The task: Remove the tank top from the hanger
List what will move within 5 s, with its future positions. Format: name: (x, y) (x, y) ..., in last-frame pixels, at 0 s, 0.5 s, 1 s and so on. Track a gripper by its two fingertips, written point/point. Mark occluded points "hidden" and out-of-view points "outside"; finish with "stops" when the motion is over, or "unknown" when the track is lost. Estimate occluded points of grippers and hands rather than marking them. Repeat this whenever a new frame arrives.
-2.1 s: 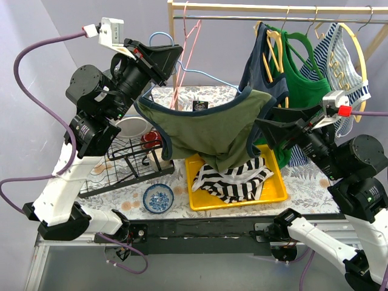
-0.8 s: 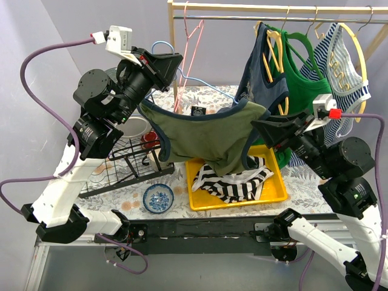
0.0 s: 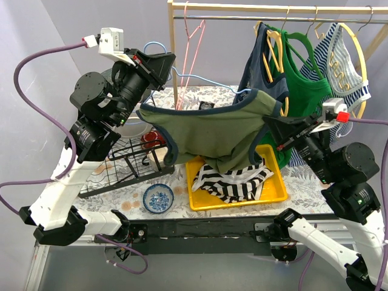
olive green tank top: (209, 131) (208, 137) (205, 138) (201, 138) (197, 146) (203, 147) (221, 140) (259, 122) (251, 124) (240, 140) (226, 158)
light blue wire hanger: (185, 85) (199, 82) (197, 87) (191, 100) (196, 107) (199, 125) (191, 130) (158, 126) (156, 122) (144, 121) (142, 120)
robot's left gripper: (171, 52)/(172, 52) (167, 44)/(167, 44) (154, 42)/(154, 42) (112, 62)/(112, 62) (174, 55)/(174, 55) (167, 69)/(167, 69) (166, 70)/(166, 70) (117, 77)/(117, 77) (114, 76)/(114, 76) (98, 79)/(98, 79) (96, 78)/(96, 78)
robot's right gripper: (264, 113)/(264, 113) (262, 118)/(262, 118) (242, 120)/(242, 120) (239, 107)/(239, 107) (221, 122)/(221, 122) (226, 112)/(226, 112) (236, 97)/(236, 97) (293, 63)/(293, 63) (278, 44)/(278, 44) (263, 71)/(263, 71) (240, 110)/(240, 110)

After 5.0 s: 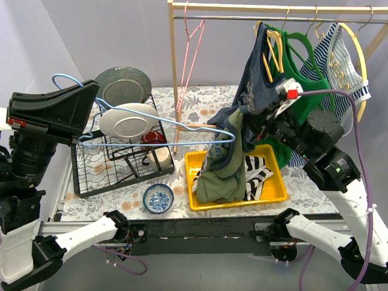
olive green tank top: (225, 159) (229, 178) (230, 178) stops
light blue wire hanger: (142, 119) (138, 119) (137, 119) (136, 119) (135, 119) (135, 120) (136, 120) (137, 120) (144, 121) (155, 128) (167, 131)
robot's left gripper: (96, 78)/(96, 78) (91, 79)/(91, 79) (86, 79)/(86, 79) (91, 79)/(91, 80) (91, 80)/(91, 80) (89, 82)/(89, 82) (91, 82)/(91, 82) (92, 82)/(92, 82) (105, 81)/(105, 81) (143, 91)/(143, 91) (158, 100)/(159, 100)
robot's right gripper: (239, 114)/(239, 114) (236, 166)/(236, 166) (237, 177)/(240, 177) (241, 179)/(246, 180) (248, 161)/(260, 163) (236, 167)/(247, 167) (241, 160)/(256, 160) (222, 181)/(232, 180) (222, 162)/(235, 159) (233, 160)/(241, 140) (217, 154)/(224, 137)

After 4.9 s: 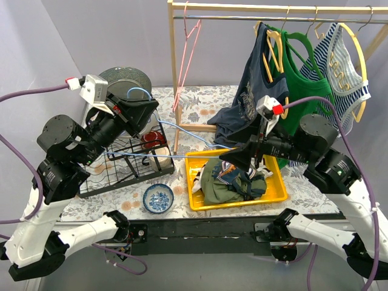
light blue wire hanger: (165, 133) (184, 119) (209, 102) (243, 79) (256, 83) (247, 66) (244, 53) (244, 50) (234, 52) (226, 53) (228, 55)
robot's left gripper: (157, 99)/(157, 99) (164, 98)/(165, 99) (149, 89)/(168, 103) (138, 88)/(157, 102) (144, 87)/(164, 101) (145, 90)/(165, 103) (142, 90)/(162, 104) (140, 90)/(160, 104) (141, 93)/(161, 107) stops
robot's right gripper: (218, 155)/(226, 137) (223, 148)/(223, 148) (249, 138)/(249, 138) (292, 136)/(292, 136) (291, 134)/(291, 134) (273, 110)/(273, 110) (267, 98)/(267, 98) (268, 94)/(268, 94) (252, 95)/(252, 95) (235, 99)/(242, 97) (225, 102)/(235, 99)

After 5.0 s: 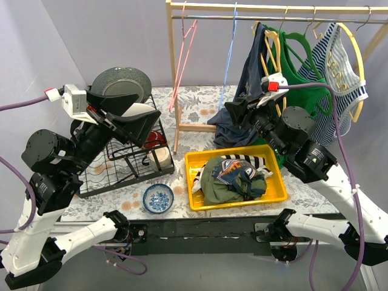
light blue wire hanger: (229, 55) (223, 57) (230, 58) (230, 58) (230, 58) (229, 57) (218, 52) (213, 52) (210, 55) (214, 57) (213, 57)
robot's left gripper: (139, 93)/(160, 107) (157, 83)/(180, 96) (202, 74)/(220, 83) (214, 76)/(230, 83) (223, 79)/(229, 81) (225, 76)/(225, 76) (216, 74)/(216, 74) (212, 73)/(212, 73) (210, 73)/(211, 73) (194, 71)/(214, 74) (189, 80)/(209, 90)
robot's right gripper: (225, 102)/(235, 99) (228, 98)/(241, 94) (254, 96)/(266, 92) (260, 101)/(273, 98) (263, 103)/(275, 101) (261, 107)/(274, 105) (257, 106)/(270, 103) (254, 95)/(270, 90) (269, 68)/(297, 66) (275, 63)/(303, 62) (284, 66)/(303, 65)

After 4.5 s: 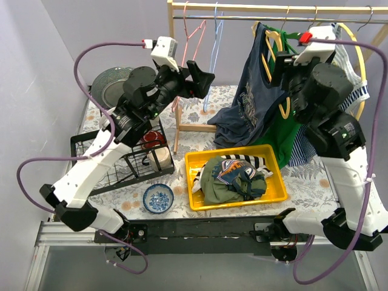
navy blue tank top: (251, 96) (248, 95) (247, 95) (251, 95) (251, 95) (249, 95) (249, 94) (249, 96) (249, 104) (249, 108) (249, 111)
yellow hanger with metal hook: (273, 62) (270, 61) (269, 61) (273, 61) (273, 61) (271, 60) (269, 58) (266, 65) (264, 81) (262, 87) (260, 92)
robot's left gripper: (193, 70)/(214, 74) (189, 81)/(209, 92) (187, 83)/(207, 95) (187, 84)/(207, 96) (185, 86)/(204, 98) (185, 88)/(205, 100) (184, 86)/(204, 99) (188, 66)/(211, 78) (229, 46)/(247, 59) (248, 53)/(260, 65) (257, 55)/(266, 65)
robot's right gripper: (277, 61)/(305, 60) (283, 67)/(301, 66) (274, 73)/(289, 72) (281, 61)/(299, 62) (271, 67)/(287, 66) (275, 69)/(276, 69) (277, 61)/(278, 60) (271, 70)/(272, 69) (274, 92)/(275, 92) (268, 101)/(269, 100) (266, 102)/(266, 101)

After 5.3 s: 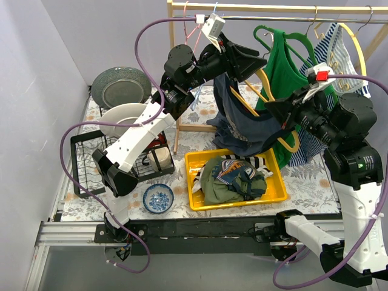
light blue wire hanger: (208, 57) (210, 57) (212, 50) (218, 48) (215, 48) (212, 48) (208, 48) (210, 47) (214, 44) stops
navy blue tank top: (249, 113) (248, 112) (243, 109) (238, 109) (239, 109) (240, 110) (240, 109) (242, 109) (248, 107) (252, 109) (253, 111)
yellow hanger with metal hook: (259, 95) (259, 95) (248, 84) (241, 83) (242, 81) (242, 78) (242, 76) (244, 75) (239, 71) stops
robot's left gripper: (261, 55)/(267, 60) (266, 60)/(266, 60) (248, 50)/(248, 50) (239, 46)/(239, 46) (234, 43)/(234, 43) (235, 44)/(235, 44) (237, 44)/(237, 44) (238, 45)/(238, 45) (230, 39)/(230, 39) stops
robot's right gripper: (265, 102)/(266, 101) (262, 103)/(265, 102) (284, 95)/(302, 93) (280, 99)/(293, 97) (274, 102)/(285, 100) (268, 103)/(278, 102) (271, 100)/(284, 99) (276, 94)/(277, 94) (295, 91)/(295, 91) (309, 97)/(309, 97) (312, 107)/(312, 107)

